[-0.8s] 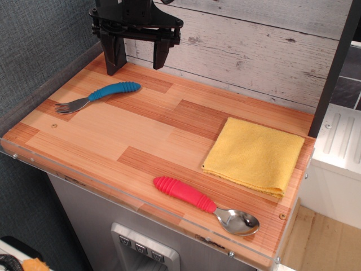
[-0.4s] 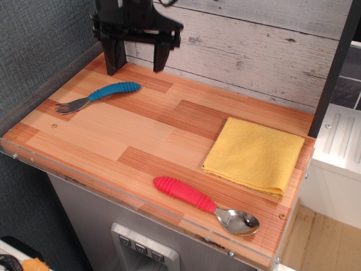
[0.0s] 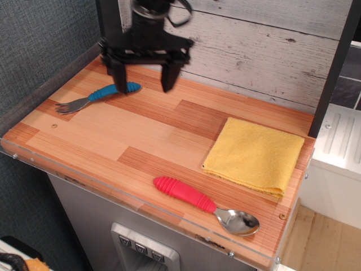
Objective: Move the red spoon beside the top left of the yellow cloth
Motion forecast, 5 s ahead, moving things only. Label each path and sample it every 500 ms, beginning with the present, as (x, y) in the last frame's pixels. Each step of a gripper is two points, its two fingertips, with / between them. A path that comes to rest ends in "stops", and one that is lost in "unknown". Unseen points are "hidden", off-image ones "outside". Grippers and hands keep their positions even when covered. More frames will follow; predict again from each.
red-handled spoon: (206, 205) (206, 205) (206, 205) (206, 205) (206, 205) (201, 200) (191, 190) (181, 144) (171, 98) (173, 100) (173, 108)
black robot gripper: (122, 93)/(166, 92) (156, 142)/(192, 127) (190, 191)/(217, 163) (193, 212)/(219, 180) (192, 220)/(212, 191) (187, 211)/(201, 189) (180, 198)/(191, 181) (172, 152)/(183, 137) (164, 106)/(175, 93) (165, 106)/(176, 95) (165, 114)/(175, 103)

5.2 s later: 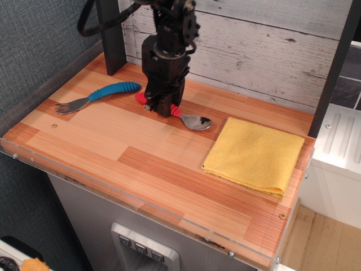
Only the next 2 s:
black robot gripper: (166, 117)/(175, 106) (158, 124)/(175, 108) (142, 107)/(168, 89) (139, 97)/(176, 83) (142, 103)/(189, 96)

